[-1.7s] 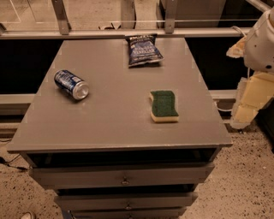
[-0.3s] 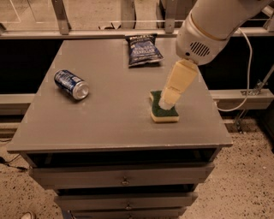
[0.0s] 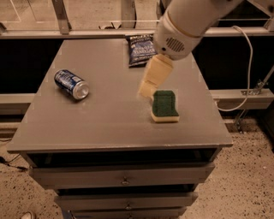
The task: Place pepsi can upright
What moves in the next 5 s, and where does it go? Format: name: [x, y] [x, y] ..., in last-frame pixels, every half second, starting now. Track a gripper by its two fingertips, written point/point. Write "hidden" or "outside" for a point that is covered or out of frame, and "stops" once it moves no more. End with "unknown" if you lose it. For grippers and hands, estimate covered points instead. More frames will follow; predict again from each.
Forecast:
blue Pepsi can: [71, 85] [71, 85] [71, 85] [71, 85] [71, 85] [71, 85] [71, 85] [71, 85] [72, 83] [74, 78] [77, 68]
robot gripper with cream fingers: [143, 98]/[159, 42] [105, 90]/[124, 40] [78, 87]/[100, 42] [56, 88]/[81, 45] [48, 91]/[77, 51] [47, 96]/[79, 57] [49, 99]/[82, 62] [52, 101]/[83, 64] [57, 95]/[78, 67] [61, 86]/[77, 66] [63, 74]/[79, 56]

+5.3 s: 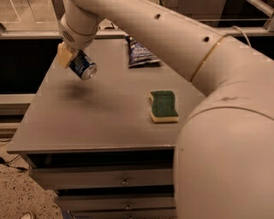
blue Pepsi can: [79, 62] [77, 56] [74, 50] [71, 50] [69, 50] [70, 55] [71, 59] [70, 64] [70, 69] [71, 73] [74, 75]
robot gripper with cream fingers: [64, 66]/[81, 50] [61, 58]/[75, 43] [57, 50]/[68, 36] [54, 49]/[66, 35] [51, 51]/[65, 33] [53, 56]/[67, 37] [55, 62]/[69, 40] [56, 67]/[69, 45] [56, 73]/[69, 50] [57, 77]/[70, 55] [61, 78]/[75, 58]

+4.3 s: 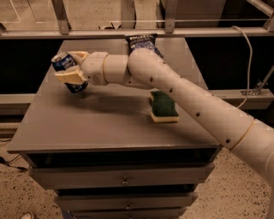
blue Pepsi can: [70, 73] [73, 75] [76, 77] [78, 78] stops
robot gripper with cream fingers: [56, 76]/[69, 54] [60, 78]/[74, 57] [63, 80]/[78, 60] [68, 83]/[85, 61] [75, 89]/[97, 58] [82, 95]/[108, 56] [85, 98]/[112, 55] [96, 94]/[121, 46] [124, 76]/[148, 25] [135, 69]/[158, 16] [147, 62]/[168, 6]

